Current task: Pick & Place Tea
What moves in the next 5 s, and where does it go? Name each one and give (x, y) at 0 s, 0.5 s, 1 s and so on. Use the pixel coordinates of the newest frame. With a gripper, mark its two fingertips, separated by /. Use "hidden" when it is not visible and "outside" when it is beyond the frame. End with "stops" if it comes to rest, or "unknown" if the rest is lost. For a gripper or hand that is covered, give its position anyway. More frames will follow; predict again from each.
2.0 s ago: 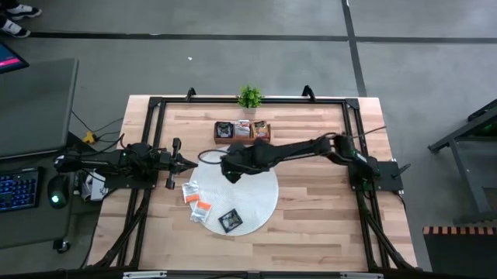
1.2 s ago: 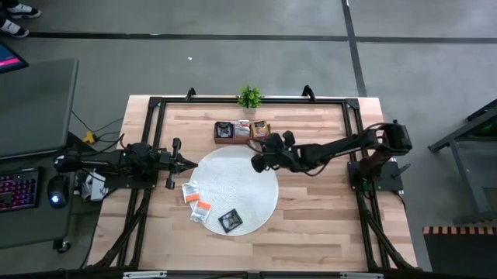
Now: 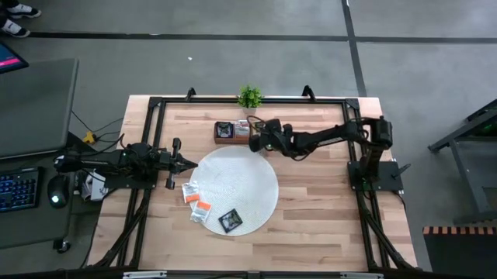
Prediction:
robot's right gripper: (261, 131)/(261, 131) (258, 129)/(258, 129) (260, 129)/(260, 129) (262, 125)/(262, 125) (262, 126)/(263, 125) (260, 126)/(265, 125) (261, 125)/(266, 124) (261, 128)/(267, 125) (263, 143)/(267, 138) (262, 165)/(265, 158) (264, 186)/(265, 179)

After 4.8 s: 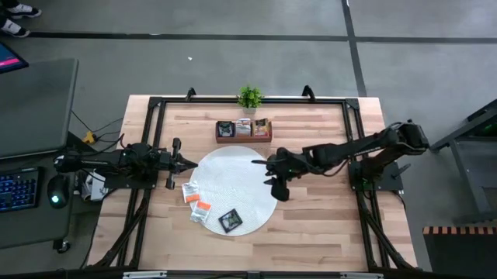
robot's right gripper: (264, 183)/(265, 176) (266, 196)/(266, 189) (276, 191)/(276, 187) (292, 168)/(292, 166) (296, 163)/(296, 163) (301, 166)/(301, 166) (308, 168)/(308, 168) stops

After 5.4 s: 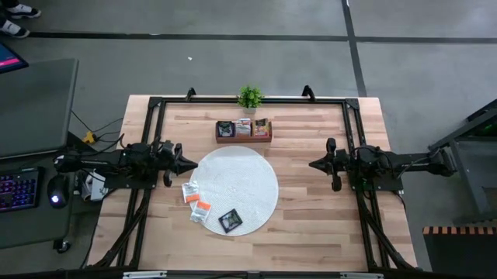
robot's left gripper: (197, 166)/(197, 166) (188, 153)/(188, 153) (185, 152)/(187, 154) (179, 166)/(182, 167) (171, 176)/(180, 178) (178, 184)/(190, 185) (180, 187)/(191, 188) (183, 186)/(194, 186) (185, 187)/(195, 187) (184, 189)/(193, 189) (186, 188)/(189, 188)

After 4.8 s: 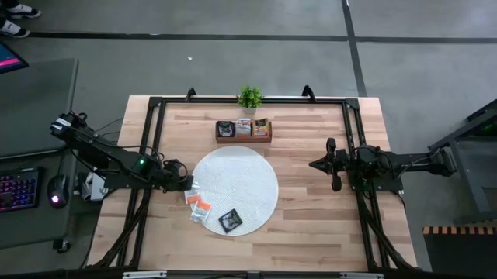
white and orange tea packet: (193, 193) (193, 192) (196, 193) (199, 170) (216, 154) (238, 137) (246, 130) stops
robot's left gripper: (186, 189)/(190, 189) (187, 188)/(187, 188) (190, 188)/(190, 188) (193, 166)/(193, 166) (208, 147)/(208, 147) (239, 133)/(239, 133) (244, 125)/(244, 125) (242, 125)/(242, 125) (243, 129)/(243, 129) stops

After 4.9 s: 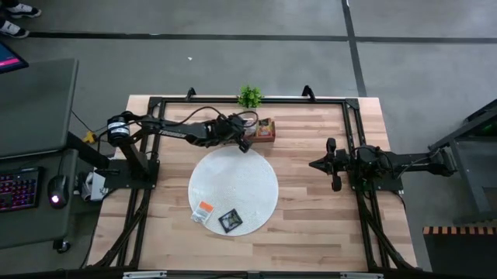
robot's left gripper: (245, 129)/(245, 130) (238, 120)/(245, 127) (223, 128)/(230, 137) (195, 168)/(202, 173) (185, 198)/(192, 202) (186, 210)/(195, 212) (186, 214)/(195, 216) (188, 215)/(197, 218) (191, 215)/(199, 218) (193, 217)/(201, 220) (195, 217)/(202, 220)

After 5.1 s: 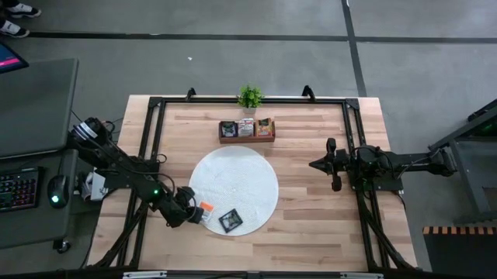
white and orange tea packet: (204, 212) (205, 211) (206, 210) (212, 199) (228, 174) (244, 152) (257, 136) (258, 126) (254, 126) (251, 128) (248, 130)
robot's left gripper: (195, 217)/(202, 219) (197, 216)/(197, 216) (200, 217)/(200, 217) (202, 207)/(202, 207) (221, 181)/(221, 181) (240, 157)/(240, 157) (257, 136)/(257, 136) (253, 121)/(253, 121) (248, 122)/(248, 122) (248, 127)/(248, 127) (246, 130)/(246, 130)

